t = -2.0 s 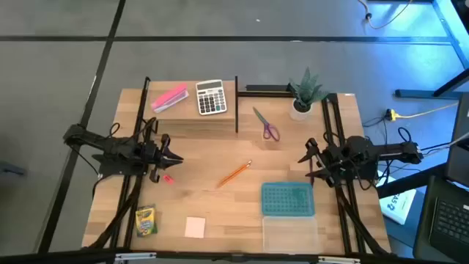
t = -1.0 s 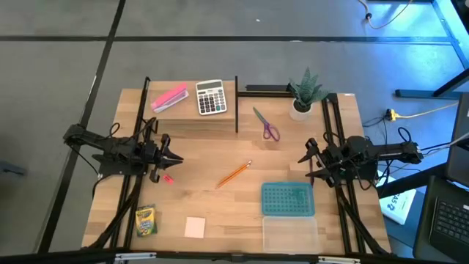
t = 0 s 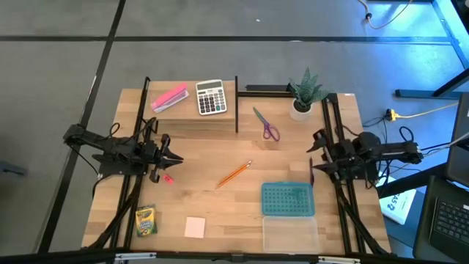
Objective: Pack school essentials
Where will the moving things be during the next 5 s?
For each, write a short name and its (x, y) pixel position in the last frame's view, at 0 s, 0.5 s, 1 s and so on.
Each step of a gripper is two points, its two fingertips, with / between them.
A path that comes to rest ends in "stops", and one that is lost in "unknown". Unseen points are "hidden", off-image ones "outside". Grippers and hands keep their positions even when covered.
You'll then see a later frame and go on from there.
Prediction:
robot's left gripper: (183, 160)/(183, 162) (183, 160)/(183, 162) (183, 159)/(183, 161) (177, 143)/(177, 145) (187, 139)/(187, 141) (208, 140)/(209, 142) stops
robot's right gripper: (313, 165)/(307, 151) (301, 154)/(298, 140) (285, 152)/(287, 142) (289, 142)/(293, 134) (286, 141)/(291, 134) (280, 144)/(286, 136) (275, 140)/(284, 134) (276, 137)/(285, 131) (274, 133)/(282, 128) (273, 135)/(282, 130) (274, 134)/(279, 131)

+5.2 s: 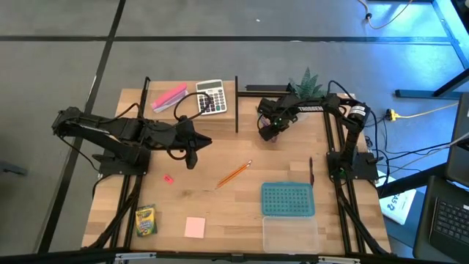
purple-handled scissors: (268, 127) (268, 127) (267, 127) (274, 126) (281, 134) (282, 153) (283, 176) (288, 194) (289, 212) (288, 229) (288, 232)
robot's left gripper: (211, 140)/(212, 141) (211, 140)/(212, 142) (211, 140)/(212, 142) (211, 140)/(212, 142) (211, 140)/(212, 142) (212, 141)/(212, 143) (212, 146)/(212, 148) (228, 174)/(228, 176) (235, 184)/(235, 186) stops
robot's right gripper: (275, 133)/(278, 131) (276, 132)/(276, 132) (277, 132)/(278, 131) (283, 130)/(284, 130) (290, 136)/(291, 136) (294, 155)/(294, 154) (299, 175)/(299, 174) (303, 191)/(303, 189) (304, 210)/(304, 209) (304, 226)/(304, 224) (303, 228)/(304, 226)

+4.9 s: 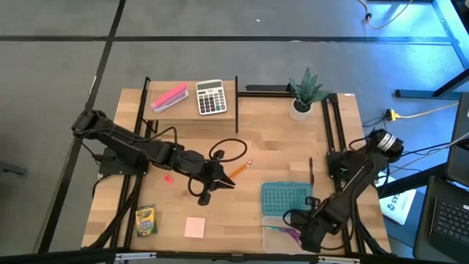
purple-handled scissors: (288, 232) (288, 231) (288, 229) (288, 228) (287, 228) (286, 228) (285, 227) (285, 221) (284, 213) (283, 204) (283, 204)
clear pencil case with teal lid: (289, 217) (288, 217) (288, 216) (288, 216) (288, 216) (288, 215) (288, 215) (287, 209) (284, 200) (282, 191) (282, 191)
robot's right gripper: (304, 228)/(304, 227) (305, 229)/(306, 227) (307, 231)/(308, 229) (308, 232)/(308, 230) (306, 232)/(307, 230) (305, 232)/(305, 230) (303, 234)/(306, 229) (297, 225)/(299, 220) (290, 210)/(292, 205) (285, 196)/(288, 191) (275, 203)/(275, 198)

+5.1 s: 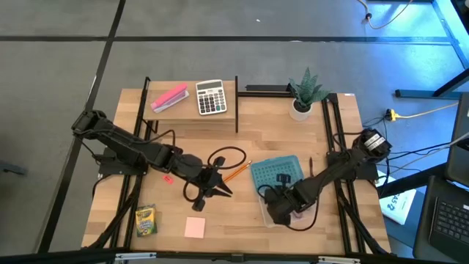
robot's right gripper: (273, 201)/(274, 196) (269, 194)/(270, 188) (268, 190)/(269, 184) (282, 182)/(285, 177) (312, 167)/(317, 165) (314, 174)/(319, 172) (317, 176)/(321, 174) (312, 171)/(317, 169) (309, 169)/(314, 168) stops

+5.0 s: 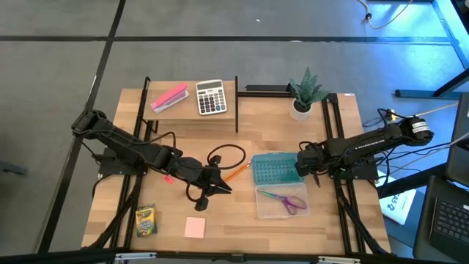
dark pen: (314, 173) (314, 173) (313, 170) (309, 169) (298, 176) (285, 188) stops
robot's left gripper: (231, 190)/(231, 192) (231, 190)/(231, 192) (231, 190)/(231, 192) (231, 190)/(231, 192) (231, 190)/(231, 192) (231, 190)/(231, 192) (232, 189)/(231, 191) (232, 189)/(231, 191) (226, 190)/(225, 192) (220, 182)/(220, 184) (225, 178)/(225, 180)
robot's right gripper: (311, 170)/(313, 169) (311, 169)/(312, 168) (309, 169)/(311, 169) (305, 163)/(307, 162) (292, 175)/(293, 174) (283, 193)/(283, 191) (283, 194)/(282, 192) (282, 193)/(282, 188) (280, 195)/(280, 189) (274, 192)/(274, 185) (272, 183)/(272, 176)

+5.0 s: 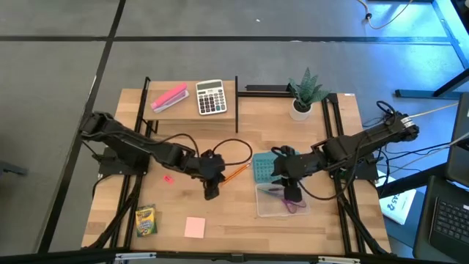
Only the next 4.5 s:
robot's left gripper: (225, 178)/(225, 180) (225, 176)/(226, 178) (225, 176)/(226, 178) (225, 176)/(226, 181) (222, 176)/(225, 190) (223, 170)/(227, 188) (227, 161)/(234, 177) (234, 153)/(242, 169) (232, 157)/(238, 174) (231, 157)/(237, 174)

